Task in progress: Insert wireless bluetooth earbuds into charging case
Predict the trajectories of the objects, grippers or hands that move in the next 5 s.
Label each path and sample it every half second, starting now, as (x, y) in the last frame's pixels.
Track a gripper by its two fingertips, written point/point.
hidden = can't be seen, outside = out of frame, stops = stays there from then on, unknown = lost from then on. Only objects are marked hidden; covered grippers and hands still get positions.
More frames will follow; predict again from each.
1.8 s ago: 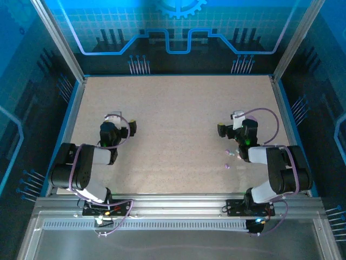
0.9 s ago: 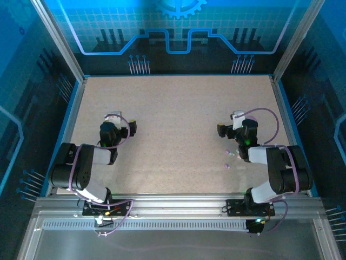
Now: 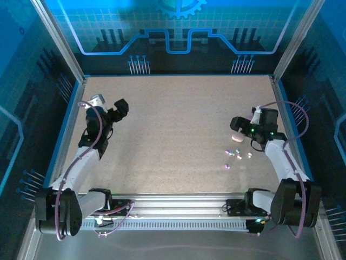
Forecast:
pink charging case: (238, 138) (238, 138) (232, 137) (227, 136) (222, 135) (220, 135) (218, 135) (213, 132) (209, 128) (200, 132) (196, 133)
robot's left gripper: (105, 110)/(121, 102) (139, 127)/(154, 122) (141, 128)/(156, 124) (142, 127)/(157, 123) (142, 127)/(157, 123) (143, 128)/(158, 124) (143, 128)/(158, 124) (145, 128)/(159, 125) (149, 125)/(161, 122) (174, 121)/(184, 122) (190, 130)/(197, 131)
robot's right gripper: (235, 122)/(248, 129) (236, 131)/(248, 138) (235, 131)/(247, 138) (229, 131)/(240, 138) (212, 133)/(224, 137) (214, 130)/(227, 131) (213, 134)/(222, 133) (213, 135)/(220, 134) (207, 130)/(213, 128) (197, 136)/(202, 130) (194, 136)/(199, 129)

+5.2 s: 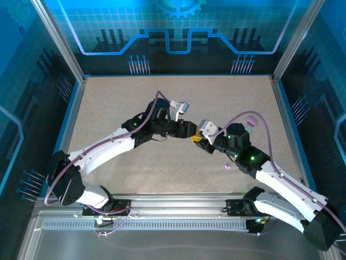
pink charging case: (195, 133) (194, 128) (193, 123) (191, 118) (191, 119) (191, 118) (191, 117) (188, 119) (187, 123) stops
robot's left gripper: (192, 130)/(197, 131) (192, 129)/(195, 130) (185, 116)/(187, 115) (188, 117)/(189, 115) (187, 118)/(189, 116) (188, 117)/(189, 115) (187, 118)/(190, 114) (177, 119)/(181, 129) (184, 122)/(187, 133) (186, 123)/(187, 130) (186, 123)/(187, 130)
robot's right gripper: (194, 135)/(199, 128) (193, 135)/(199, 127) (194, 131)/(202, 120) (191, 124)/(196, 113) (192, 125)/(197, 115) (192, 124)/(196, 115) (193, 124)/(196, 117) (190, 124)/(191, 118) (189, 129)/(189, 123) stops

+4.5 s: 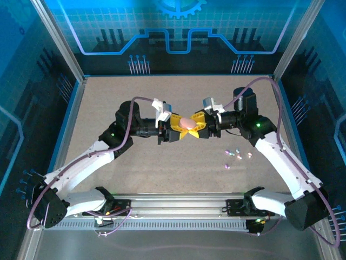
robot's left gripper: (186, 123)/(187, 130) (186, 123)/(187, 130) (186, 124)/(187, 131) (186, 126)/(188, 133) (187, 128)/(188, 135) (188, 127)/(189, 137) (190, 127)/(192, 138) (191, 128)/(192, 136) (190, 128)/(191, 135) stops
robot's right gripper: (190, 129)/(190, 123) (191, 130)/(191, 121) (192, 128)/(192, 120) (193, 122)/(195, 114) (191, 122)/(191, 117) (190, 121)/(190, 119) (190, 120)/(190, 118) (190, 120)/(190, 119) (194, 116)/(197, 109) (226, 107)/(233, 107) (202, 136)/(207, 124)

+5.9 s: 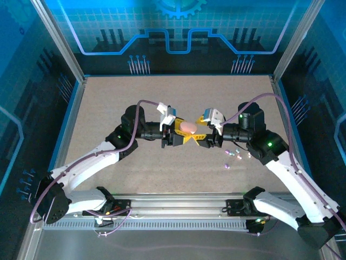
robot's right gripper: (193, 135)/(197, 123) (194, 133)/(198, 123) (195, 125)/(199, 116) (192, 124)/(194, 118) (191, 126)/(191, 124) (191, 125)/(192, 123) (191, 124)/(192, 122) (196, 122)/(200, 114) (245, 116)/(254, 119) (251, 148)/(257, 155) (244, 146)/(249, 152)

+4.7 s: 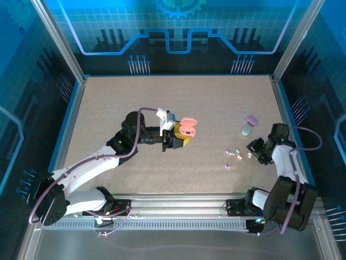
pink charging case: (188, 127) (188, 127) (188, 128) (188, 128) (188, 128) (187, 128) (186, 126) (184, 125) (182, 124) stops
pink earbud: (240, 157) (240, 157) (240, 157) (239, 157) (239, 158) (238, 158) (223, 149) (215, 148) (211, 150) (208, 152) (209, 152)
robot's left gripper: (189, 130)/(191, 136) (189, 130)/(190, 136) (189, 130)/(190, 136) (189, 130)/(190, 137) (189, 131)/(190, 137) (189, 131)/(190, 137) (188, 130)/(189, 136) (183, 125)/(185, 132) stops
robot's right gripper: (251, 149)/(256, 156) (240, 147)/(246, 151) (240, 150)/(244, 153) (238, 153)/(242, 155) (238, 154)/(242, 157) (239, 155)/(241, 157) (227, 146)/(230, 147) (207, 150)/(210, 150) stops

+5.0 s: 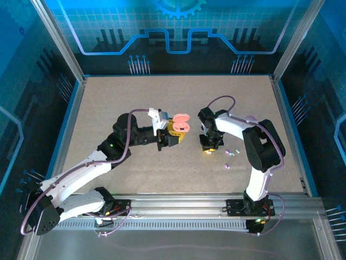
pink charging case: (181, 123) (175, 118) (170, 113) (174, 118) (179, 122) stops
pink earbud: (209, 152) (204, 134) (196, 120) (190, 120) (186, 123) (185, 124) stops
robot's left gripper: (182, 125)/(184, 132) (176, 120)/(179, 126) (171, 115)/(174, 120) (177, 120)/(180, 126) (180, 124)/(183, 130) stops
robot's right gripper: (207, 150)/(210, 150) (203, 130)/(206, 131) (197, 114)/(197, 116) (188, 115)/(188, 116) (186, 119)/(186, 120) (185, 120)/(186, 121) (184, 120)/(185, 121) (183, 120)/(184, 121) (183, 121)/(185, 122) (185, 121)/(188, 121) (186, 122)/(189, 122)

